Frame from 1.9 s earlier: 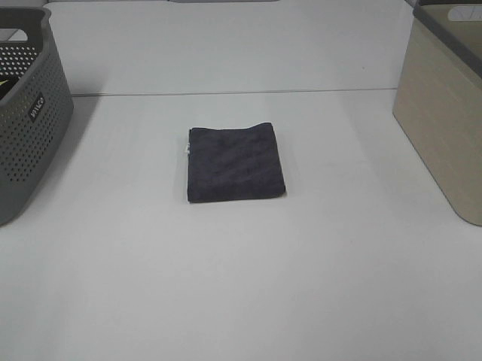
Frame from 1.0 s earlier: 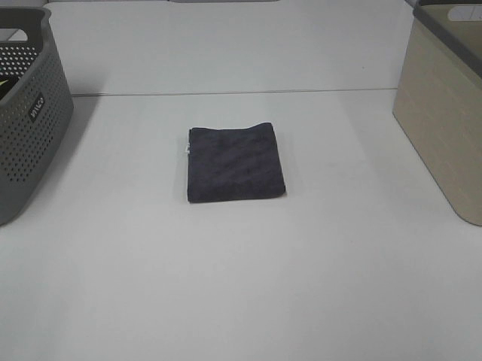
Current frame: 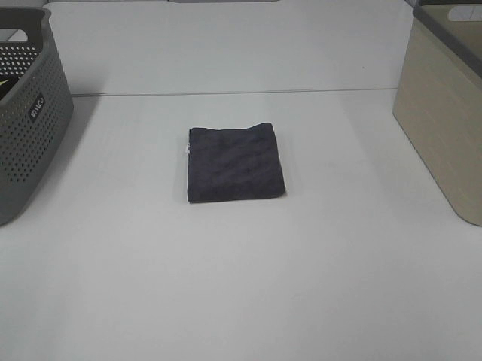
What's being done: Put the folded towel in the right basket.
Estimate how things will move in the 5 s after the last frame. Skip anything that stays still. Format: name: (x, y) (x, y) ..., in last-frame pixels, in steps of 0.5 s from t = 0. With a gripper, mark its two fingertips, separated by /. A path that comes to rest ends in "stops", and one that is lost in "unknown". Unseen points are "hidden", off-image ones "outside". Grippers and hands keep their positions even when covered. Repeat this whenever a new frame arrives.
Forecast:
black robot gripper: outside outside outside outside outside outside outside (360, 63)/(405, 64) (300, 108)/(340, 113) (276, 134)/(313, 143) (262, 143)/(297, 153)

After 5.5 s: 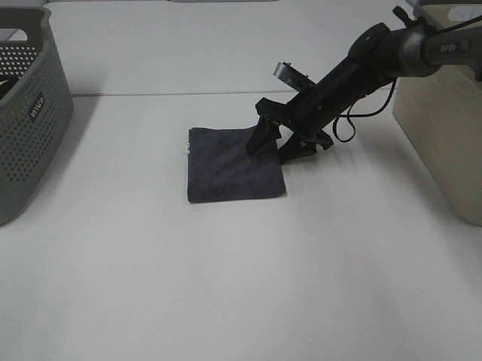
dark gray folded towel: (235, 163) (243, 154) (272, 102) (360, 35) (450, 24) (473, 37) hidden hidden hidden hidden hidden
black robot gripper: (250, 152)/(282, 162) (261, 140)/(275, 140) (281, 77)/(288, 74) outside outside outside outside outside outside outside outside

